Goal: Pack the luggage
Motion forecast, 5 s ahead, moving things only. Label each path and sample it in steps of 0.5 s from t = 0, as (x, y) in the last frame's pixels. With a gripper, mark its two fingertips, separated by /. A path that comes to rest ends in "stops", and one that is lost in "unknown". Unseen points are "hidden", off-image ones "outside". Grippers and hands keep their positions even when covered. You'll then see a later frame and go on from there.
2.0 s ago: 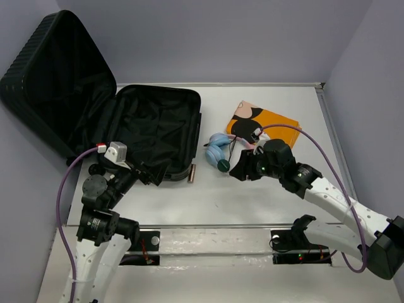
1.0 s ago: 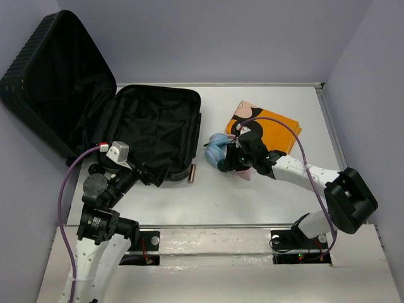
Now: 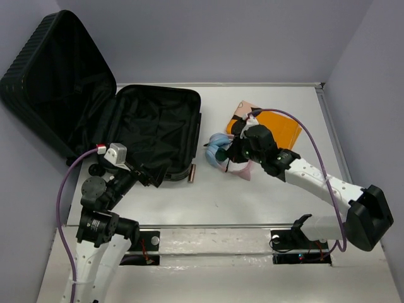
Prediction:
round dark green compact: (222, 155) (201, 144) (183, 137) (172, 133) stops
rose-gold lipstick tube: (192, 173) hidden hidden hidden hidden (201, 173) (168, 165) (151, 165) (151, 165) (151, 165) hidden
pink and blue cat-ear headphones: (230, 154) (230, 154) (230, 154) (230, 154) (230, 154) (230, 154) (230, 154) (230, 154) (230, 152) (218, 146) (148, 145)
robot's left gripper: (153, 150)/(170, 159) (136, 149)/(156, 153) stops
robot's right gripper: (225, 153)/(225, 153) (181, 147)/(190, 145) (190, 181)/(199, 178) (189, 178)/(198, 176) (195, 175)/(199, 175) (204, 182)/(207, 181) (160, 147)/(175, 143) (246, 151)/(259, 154) (250, 163)/(251, 163) (248, 135)/(249, 135) (174, 123)/(191, 121)

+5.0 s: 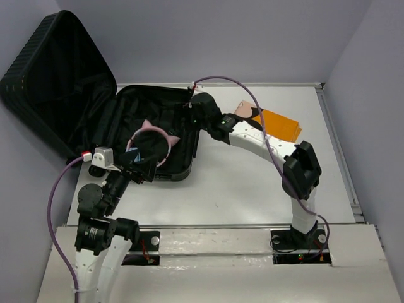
pink and blue cat-ear headphones: (147, 145) (144, 148) (141, 149) stops
folded orange printed cloth: (263, 129) (263, 130) (263, 132) (260, 142) (258, 151) (257, 153) (255, 152) (249, 148) (209, 136) (165, 126) (156, 124)
robot's left gripper: (138, 149)/(157, 153) (141, 149)/(159, 152) (153, 148)/(168, 151) (194, 148)/(208, 151) (212, 151)/(231, 153) (215, 154)/(232, 156) (226, 153)/(229, 153) (232, 144)/(232, 144) (161, 90)/(161, 90) (105, 106)/(123, 92) (50, 160)/(66, 136)
robot's right gripper: (174, 123)/(191, 121) (239, 123)/(250, 123) (242, 142)/(243, 142) (238, 166)/(254, 166) (275, 143)/(292, 151) (277, 148)/(293, 157) (270, 147)/(276, 151) (260, 142)/(260, 142) (206, 104)/(207, 104) (166, 120)/(179, 122) (168, 106)/(183, 103)

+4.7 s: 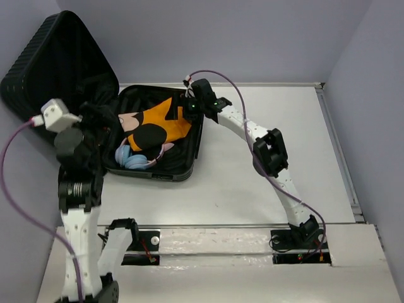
black hard-shell suitcase: (102, 105) (102, 105) (102, 105) (119, 106) (147, 111) (174, 127) (185, 134) (185, 134) (185, 134) (181, 129) (179, 126)
pink and blue cat-ear headphones: (141, 150) (141, 150) (141, 150) (144, 148) (149, 149) hidden hidden hidden hidden hidden hidden
folded orange printed cloth: (156, 124) (156, 123) (157, 123) (160, 121) (166, 124) hidden hidden hidden hidden hidden hidden
robot's left gripper: (87, 120)/(107, 105) (46, 151)/(64, 129) (43, 132)/(53, 122) (71, 123)/(72, 123) (136, 137)/(138, 137) (141, 113)/(167, 109) (152, 55)/(176, 50) (158, 58)/(175, 55) (170, 66)/(184, 68) (164, 72)/(178, 76) (154, 87)/(167, 87)
robot's right gripper: (166, 119)/(181, 119) (175, 104)/(191, 98) (189, 142)/(205, 137) (199, 138)/(200, 138) (203, 138)/(205, 138) (223, 148)/(236, 147) (249, 133)/(249, 133) (233, 180)/(233, 180) (217, 191)/(217, 191) (212, 176)/(212, 176) (234, 143)/(237, 143)

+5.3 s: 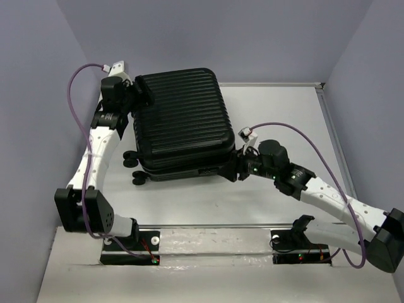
black hard-shell suitcase: (179, 126) (179, 126) (181, 123) (188, 120) (201, 124) (212, 128) (213, 128) (213, 129) (207, 129) (203, 129) (203, 128)
robot's left gripper: (137, 99)/(154, 94) (117, 120)/(133, 112) (130, 150)/(145, 144) (160, 152)/(170, 152) (194, 161)/(201, 162) (240, 150)/(257, 157) (147, 94)/(161, 88) (160, 117)/(162, 115) (156, 149)/(156, 148) (172, 167)/(173, 166) (174, 164)/(176, 163)
robot's right gripper: (218, 169)/(224, 166) (202, 184)/(211, 178) (198, 172)/(213, 165) (229, 128)/(245, 128) (250, 142)/(254, 142) (281, 143)/(282, 144) (273, 148)/(275, 149) (261, 153)/(263, 154) (247, 124)/(255, 125) (225, 60)/(238, 61) (245, 139)/(245, 139)

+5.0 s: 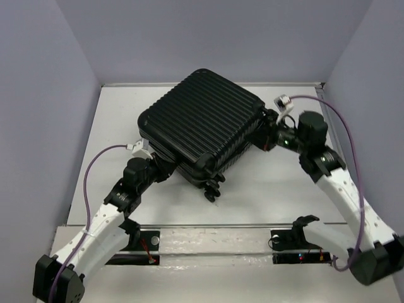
black hard-shell suitcase: (203, 128) (205, 126) (200, 120) (189, 110) (189, 110) (189, 110) (189, 110) (191, 110) (193, 109) (187, 106) (187, 106)
robot's left gripper: (174, 164)/(175, 164) (180, 165)/(180, 165) (200, 185)/(202, 186) (213, 170)/(227, 173) (214, 161)/(230, 162) (211, 157)/(227, 157) (214, 153)/(227, 152) (227, 149)/(234, 149) (240, 140)/(251, 140) (138, 89)/(157, 81) (117, 114)/(132, 102)
robot's right gripper: (244, 133)/(245, 133) (244, 159)/(245, 159) (246, 124)/(246, 124) (235, 148)/(240, 147) (224, 155)/(228, 151) (220, 149)/(223, 144) (220, 145)/(220, 145) (222, 154)/(222, 154) (213, 158)/(213, 158) (204, 168)/(204, 168) (203, 165)/(222, 159)

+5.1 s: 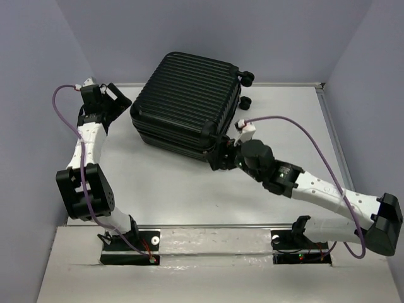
black hard-shell suitcase: (187, 106) (187, 106) (192, 110) (210, 123) (224, 129) (223, 129) (215, 128) (198, 123) (196, 119) stops
robot's left gripper: (115, 114)/(130, 101) (115, 112)/(127, 98) (114, 110)/(127, 96) (121, 116)/(136, 105) (141, 134)/(155, 123) (156, 117)/(169, 107) (159, 143)/(171, 132) (147, 164)/(162, 153) (133, 133)/(147, 122) (147, 151)/(159, 144) (161, 160)/(170, 157)
robot's right gripper: (206, 153)/(226, 148) (212, 144)/(229, 129) (212, 149)/(217, 142) (243, 169)/(259, 154) (270, 133)/(270, 133) (274, 134)/(274, 134) (262, 122)/(262, 122) (222, 85)/(234, 88) (227, 92)/(232, 91) (262, 139)/(264, 139) (257, 134)/(261, 133)

